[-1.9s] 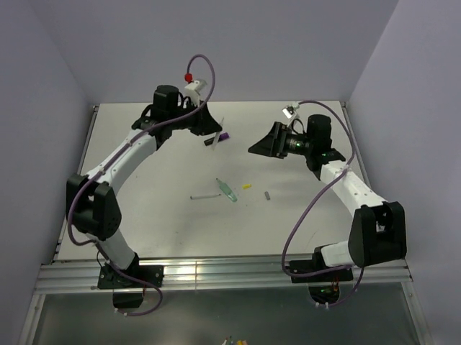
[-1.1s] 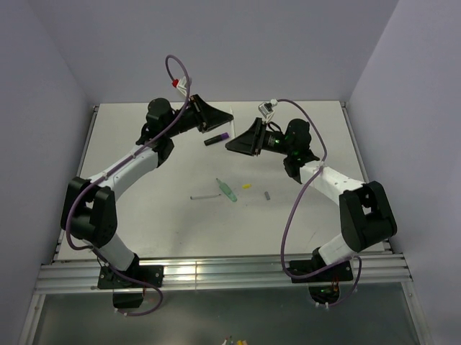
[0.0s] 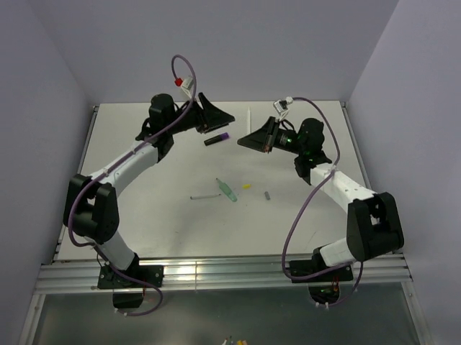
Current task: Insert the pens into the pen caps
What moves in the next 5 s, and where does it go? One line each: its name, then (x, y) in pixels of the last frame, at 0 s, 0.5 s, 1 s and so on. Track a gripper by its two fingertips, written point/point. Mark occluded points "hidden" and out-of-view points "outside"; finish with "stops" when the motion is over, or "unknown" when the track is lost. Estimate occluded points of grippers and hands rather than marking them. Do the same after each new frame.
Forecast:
white pen with yellow tip: (249, 125) (302, 143) (322, 153) (323, 155) (325, 153) (322, 143) (318, 132) (275, 117) (235, 116) (231, 119) (228, 120)
yellow pen cap: (246, 186) (246, 186) (246, 186) (246, 187) (244, 190) (243, 187) (242, 183) (214, 113) (208, 84) (215, 91) (219, 95)
robot's left gripper: (227, 122)/(233, 117) (231, 131)/(239, 137) (248, 168)/(254, 177) (245, 178)/(249, 185) (244, 189)/(245, 191) (241, 192)/(243, 197) (242, 191)/(242, 193) (209, 90)/(210, 91) (208, 83)/(210, 83) (215, 89)/(216, 89) (218, 92)/(219, 92)
robot's right gripper: (238, 140)/(238, 141) (291, 158)/(293, 158) (315, 169)/(317, 169) (317, 170)/(319, 170) (317, 169)/(319, 169) (317, 168)/(319, 168) (314, 154)/(316, 154) (268, 128)/(269, 127) (228, 138)/(229, 136) (225, 140)/(226, 138) (223, 141)/(224, 139)

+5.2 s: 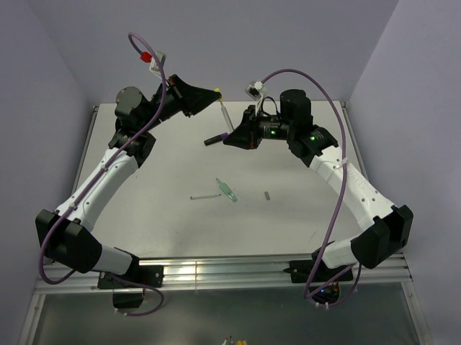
white pen with yellow tip: (228, 121) (228, 121) (228, 122) (228, 124) (228, 126) (227, 125) (226, 124) (227, 125) (226, 125) (227, 128) (227, 132)
yellow pen cap: (219, 95) (219, 95) (218, 96) (219, 101) (221, 108) (219, 107) (218, 105) (219, 106) (219, 108) (219, 111) (217, 115)
robot's left gripper: (218, 92)/(219, 93) (218, 94)/(219, 94) (218, 94)/(218, 94) (218, 97)/(219, 97) (221, 107)/(222, 107) (222, 112)/(224, 114) (212, 107)/(217, 109) (207, 88)/(212, 91) (218, 93)/(224, 94) (225, 97)/(225, 97) (222, 108)/(223, 108)
robot's right gripper: (223, 141)/(224, 140) (223, 141)/(224, 140) (224, 143)/(225, 142) (224, 144)/(225, 143) (225, 147)/(226, 145) (222, 147)/(222, 146) (221, 146)/(221, 144) (223, 145)/(224, 144) (223, 146)/(224, 144) (223, 147)/(225, 145) (224, 156)/(224, 155)

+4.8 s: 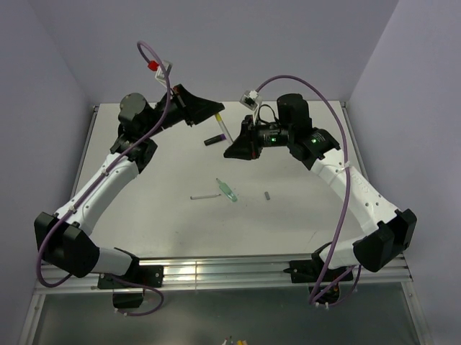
yellow pen cap: (218, 116) (217, 113) (217, 113) (216, 113) (217, 115) (215, 114) (216, 110) (217, 113) (217, 115) (217, 112) (215, 107)
robot's left gripper: (223, 105)/(223, 106) (222, 104)/(222, 104) (221, 105)/(221, 104) (219, 104)/(220, 104) (220, 107)/(221, 107) (218, 102)/(218, 102) (220, 101)/(220, 100) (221, 105)/(222, 105) (221, 105)/(222, 105) (221, 103)/(221, 103) (220, 95)/(220, 95)
robot's right gripper: (223, 154)/(224, 152) (225, 151)/(226, 150) (228, 149)/(230, 148) (228, 147)/(230, 146) (226, 152)/(228, 151) (222, 152)/(223, 151) (223, 148)/(224, 147) (225, 151)/(227, 150) (224, 154)/(225, 153) (227, 147)/(229, 146) (222, 144)/(223, 143)

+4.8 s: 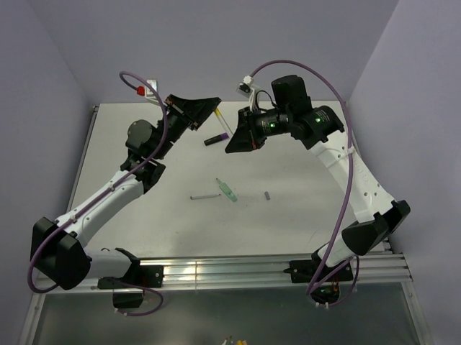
white pen with yellow tip: (226, 127) (220, 119) (218, 102) (219, 104) (216, 112) (218, 131) (223, 154) hidden hidden hidden hidden
yellow pen cap: (216, 111) (214, 101) (212, 84) (212, 86) hidden hidden hidden hidden hidden hidden hidden
robot's left gripper: (221, 101)/(221, 101) (218, 89)/(218, 89) (225, 107)/(226, 106) (222, 104)/(223, 103) (220, 103)/(221, 104) (227, 145)/(227, 146) (223, 149)/(223, 150) (220, 148)/(220, 148) (219, 144)/(220, 147) (218, 141)/(220, 147) (213, 124)/(217, 135)
robot's right gripper: (225, 148)/(226, 147) (216, 140)/(218, 139) (211, 125)/(212, 124) (212, 128)/(212, 127) (224, 130)/(232, 124) (265, 130)/(279, 124) (266, 130)/(281, 124) (268, 130)/(282, 124) (268, 130)/(283, 124) (267, 130)/(282, 125) (270, 133)/(285, 128)

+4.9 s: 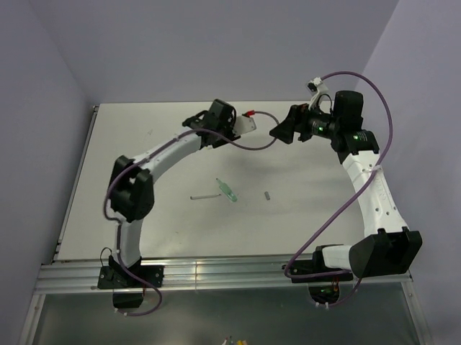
white pen with grey tip: (205, 196) (205, 196) (205, 197) (206, 201) (210, 201) (228, 143) (238, 113) (243, 109) (246, 110) (270, 109) (318, 106)
robot's left gripper: (216, 130)/(220, 140) (199, 170)/(204, 182) (205, 191)/(208, 201) (208, 196)/(210, 202) (212, 203)/(212, 203) (231, 131)/(232, 131) (239, 104)/(239, 104) (245, 105)/(245, 105) (246, 106)/(246, 106) (239, 107)/(245, 110) (247, 132)/(250, 148)
robot's right gripper: (270, 132)/(285, 126) (278, 142)/(295, 136) (286, 147)/(304, 141) (288, 148)/(306, 143) (289, 145)/(307, 140) (279, 127)/(290, 123) (242, 135)/(246, 127) (236, 133)/(238, 130) (237, 131)/(237, 130) (245, 131)/(245, 130) (307, 118)/(308, 119)

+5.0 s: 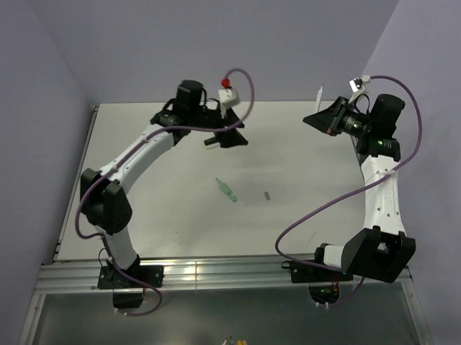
white pen with grey tip: (318, 106) (325, 107) (328, 107) (328, 108) (328, 108) (328, 108) (328, 108) (330, 109) (331, 108) (331, 108) (334, 100)
grey pen cap: (267, 196) (267, 196) (267, 196) (267, 196) (261, 203) (251, 208) hidden hidden hidden hidden hidden
robot's left gripper: (244, 127)/(248, 143) (266, 175)/(260, 189) (270, 183)/(265, 196) (268, 192)/(264, 200) (263, 200)/(262, 202) (244, 203)/(241, 210) (245, 202)/(241, 210) (249, 210)/(245, 216) (251, 211)/(245, 218) (248, 216)/(245, 218) (253, 221)/(251, 222)
robot's right gripper: (304, 119)/(306, 119) (315, 120)/(316, 121) (314, 121)/(316, 121) (314, 121)/(315, 122) (314, 121)/(316, 122) (315, 121)/(316, 122) (315, 121)/(316, 122) (317, 121)/(318, 122) stops

